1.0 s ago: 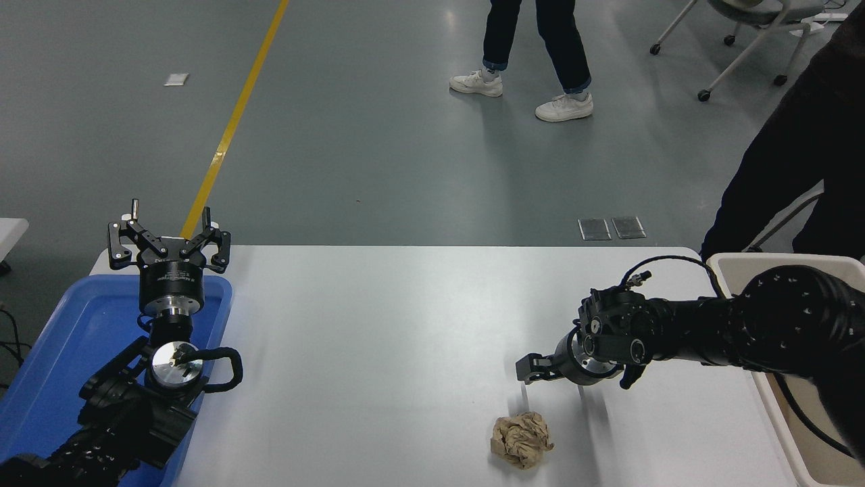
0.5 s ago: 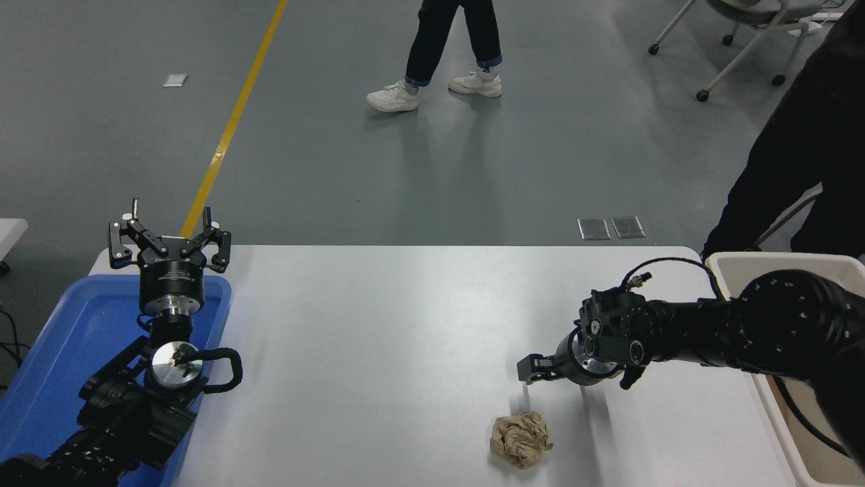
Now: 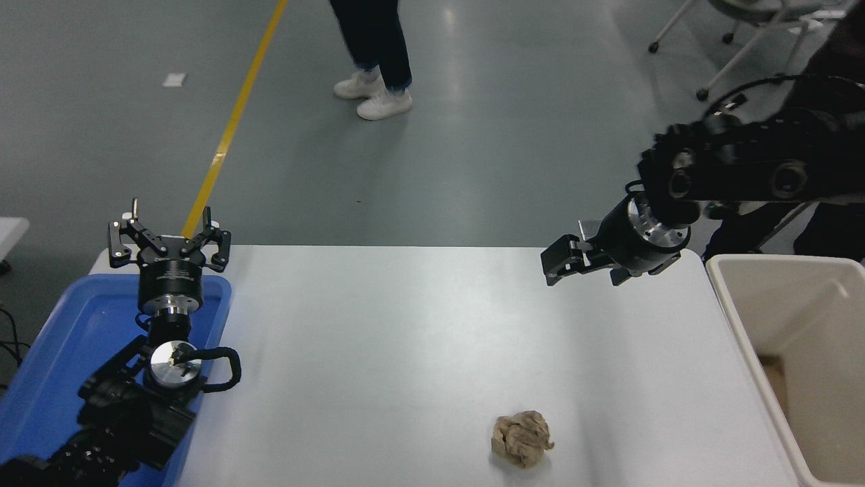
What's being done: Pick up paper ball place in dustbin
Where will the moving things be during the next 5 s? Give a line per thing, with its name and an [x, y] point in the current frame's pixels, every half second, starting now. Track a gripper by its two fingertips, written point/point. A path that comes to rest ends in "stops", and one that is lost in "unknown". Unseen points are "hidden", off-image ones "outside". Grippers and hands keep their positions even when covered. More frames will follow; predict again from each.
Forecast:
crumpled brown paper ball: [522, 440] [522, 440] [522, 440] [522, 440] [522, 440] [519, 442] [567, 355] [639, 242] [754, 190] [846, 231] [829, 316]
robot's right gripper: [550, 290]/[608, 289] [603, 244]/[675, 250] [553, 334]/[623, 328] [515, 408]/[572, 396] [510, 427]/[562, 417] [525, 430]/[530, 429] [574, 355]/[574, 355] [647, 191]/[647, 191] [759, 156]/[759, 156] outside [859, 312]/[859, 312]

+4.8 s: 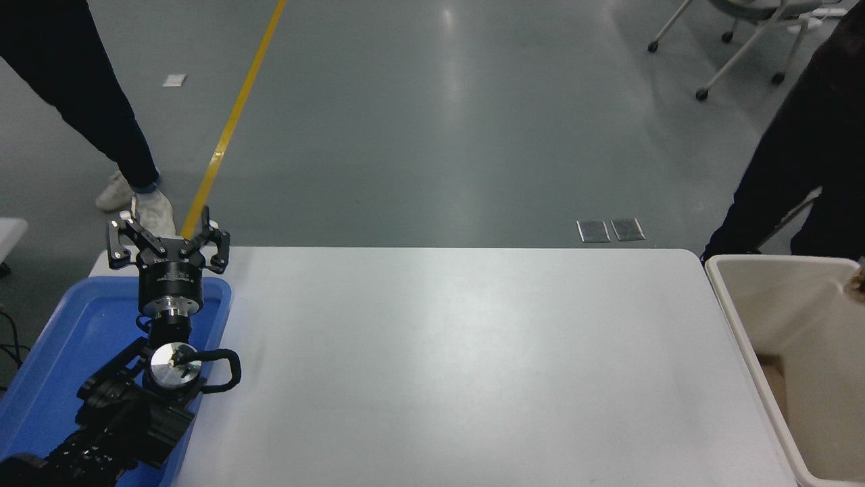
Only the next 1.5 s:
crumpled brown paper ball: [864, 281] [789, 356] [781, 372] hidden
robot's right gripper: outside [814, 351]/[814, 351] [791, 343]/[845, 380] [849, 268]/outside

